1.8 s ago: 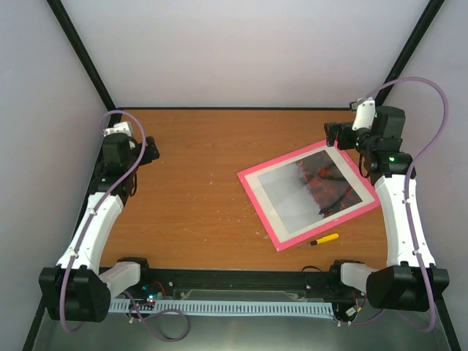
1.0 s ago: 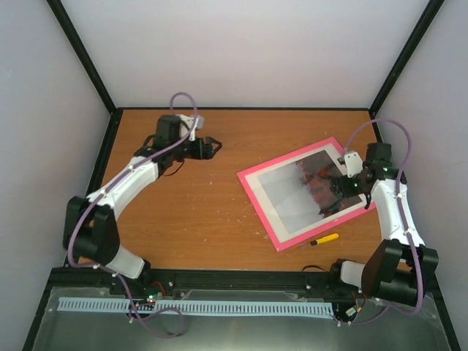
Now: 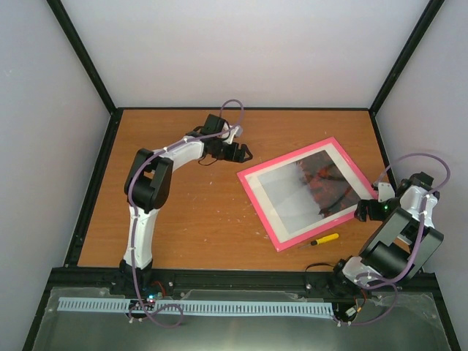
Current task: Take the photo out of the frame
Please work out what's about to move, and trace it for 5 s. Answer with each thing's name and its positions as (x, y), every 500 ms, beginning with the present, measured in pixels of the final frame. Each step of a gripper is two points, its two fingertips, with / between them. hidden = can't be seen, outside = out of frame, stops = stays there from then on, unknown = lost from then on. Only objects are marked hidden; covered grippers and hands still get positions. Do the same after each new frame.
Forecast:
pink picture frame: (308, 190) (308, 190) (308, 190) (296, 183) (271, 181) (253, 181) (251, 184) stops
robot's left gripper: (236, 156)/(252, 158) (239, 160)/(254, 162) (238, 165)/(253, 167) (229, 172)/(246, 175) (206, 192)/(226, 193) (199, 216)/(216, 213) (201, 214)/(216, 210) (191, 161)/(215, 165) (203, 174)/(214, 177) (212, 181)/(224, 188) (214, 186)/(225, 195)
robot's right gripper: (356, 216)/(381, 218) (349, 219)/(373, 222) (345, 216)/(366, 220) (327, 205)/(347, 204) (297, 190)/(316, 184) (278, 189)/(296, 181) (278, 191)/(296, 183) (273, 213)/(281, 190) (267, 235)/(268, 216) (271, 241)/(271, 225) (276, 242)/(276, 231)

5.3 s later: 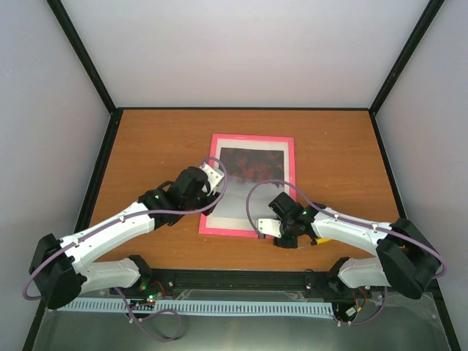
pink picture frame: (251, 184) (250, 182) (248, 178) (248, 176) (247, 177) (246, 177) (245, 176) (247, 175) (247, 169) (245, 165) (243, 170)
robot's left gripper: (210, 187)/(221, 196) (212, 190)/(224, 201) (231, 190)/(241, 206) (234, 210)/(238, 228) (237, 207)/(238, 223) (238, 203)/(238, 213) (242, 199)/(242, 205) (244, 184)/(245, 192) (235, 162)/(238, 169) (242, 159)/(244, 167) (240, 159)/(242, 167)
robot's right gripper: (276, 242)/(276, 231) (275, 238)/(276, 233) (270, 223)/(271, 218) (270, 220)/(271, 215) (270, 220)/(270, 215) (269, 220)/(269, 215) (267, 211)/(271, 191) (289, 167)/(298, 144) (303, 154)/(313, 134) (303, 163)/(310, 140) (297, 161)/(299, 147)

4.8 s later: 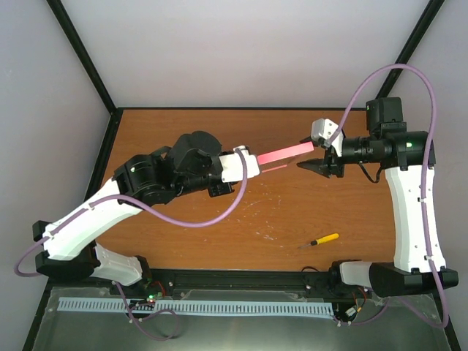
pink picture frame: (244, 167) (241, 175) (238, 181) (239, 163) (246, 169) (244, 185) (244, 189) stops
robot's left gripper: (242, 160)/(244, 168) (240, 156)/(242, 164) (202, 106)/(230, 139) (165, 133)/(202, 147) (186, 159)/(215, 164) (183, 170)/(207, 169) (189, 189)/(211, 187) (190, 194)/(213, 192) (200, 198)/(219, 198) (225, 201)/(239, 205) (230, 207)/(243, 211)
robot's right gripper: (298, 164)/(301, 144) (296, 155)/(297, 146) (293, 153)/(295, 146) (292, 125)/(295, 121) (298, 135)/(301, 136) (295, 152)/(297, 154) (292, 162)/(295, 165) (298, 157)/(306, 160) (306, 165)/(315, 162) (313, 214)/(315, 204) (314, 244)/(312, 231)

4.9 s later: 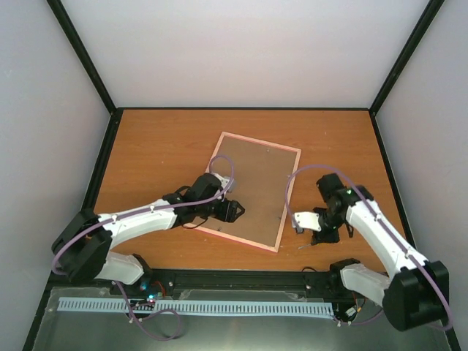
yellow-handled screwdriver: (322, 241) (322, 241) (321, 242) (313, 231) (292, 205) (275, 192) (272, 186) (269, 175) (270, 163) (272, 158) (270, 169)
robot's left gripper: (231, 207)/(244, 211) (226, 206)/(240, 209) (225, 205)/(239, 209) (224, 204)/(238, 208) (238, 195)/(250, 203) (266, 179)/(274, 190) (274, 183)/(278, 189) (274, 181)/(276, 183) (272, 154)/(275, 155) (275, 157)/(278, 158) (252, 160)/(264, 166)
robot's right gripper: (314, 242)/(312, 229) (314, 245)/(311, 234) (314, 246)/(312, 238) (312, 242)/(311, 240) (282, 196)/(283, 194) (268, 182)/(268, 181) (267, 176)/(267, 175) (273, 168)/(275, 163) (280, 181)/(284, 173) (271, 177)/(272, 174) (276, 185)/(277, 182)

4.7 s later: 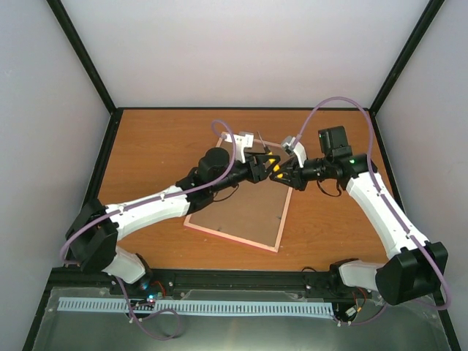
yellow-handled screwdriver: (271, 159) (268, 177) (265, 194) (263, 209) (263, 209) (261, 203) (261, 200) (264, 197) (264, 195) (265, 194) (285, 190)
robot's left gripper: (270, 156)/(279, 158) (247, 173)/(258, 184) (262, 193)/(263, 209) (256, 200)/(255, 211) (256, 203)/(256, 207) (256, 202)/(257, 207) (259, 206)/(262, 210) (260, 203)/(262, 206) (261, 201)/(264, 204) (259, 199)/(264, 205) (193, 186)/(216, 185)
robot's right gripper: (271, 176)/(272, 174) (279, 201)/(280, 199) (275, 222)/(276, 220) (274, 225)/(274, 223) (274, 224)/(275, 220) (273, 192)/(276, 183) (270, 192)/(275, 185) (268, 195)/(272, 192) (265, 193)/(268, 192) (266, 192)/(267, 191) (287, 188)/(289, 187)

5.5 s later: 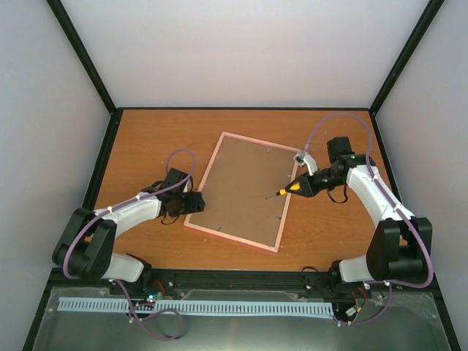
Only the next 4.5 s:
pink picture frame: (246, 189) (260, 190) (270, 192) (278, 196) (278, 197) (278, 197) (278, 197) (277, 197) (273, 197) (273, 197)
yellow-handled screwdriver: (286, 191) (286, 182) (271, 189) (255, 195) (245, 199) (244, 198) (244, 196) (252, 199) (275, 189) (283, 190)
robot's left gripper: (186, 208)/(204, 204) (207, 219)/(216, 218) (222, 221)/(225, 221) (225, 225)/(228, 225) (225, 225)/(228, 225) (225, 225)/(228, 225) (225, 225)/(228, 225) (224, 224)/(228, 224) (218, 206)/(231, 205) (224, 176)/(235, 176)
robot's right gripper: (287, 189)/(289, 188) (286, 182)/(288, 180) (268, 192)/(269, 190) (256, 196)/(258, 194) (245, 198)/(246, 196) (242, 197)/(244, 195) (245, 194)/(247, 192) (252, 197)/(254, 195) (283, 185)/(285, 183) (285, 188)/(288, 185)

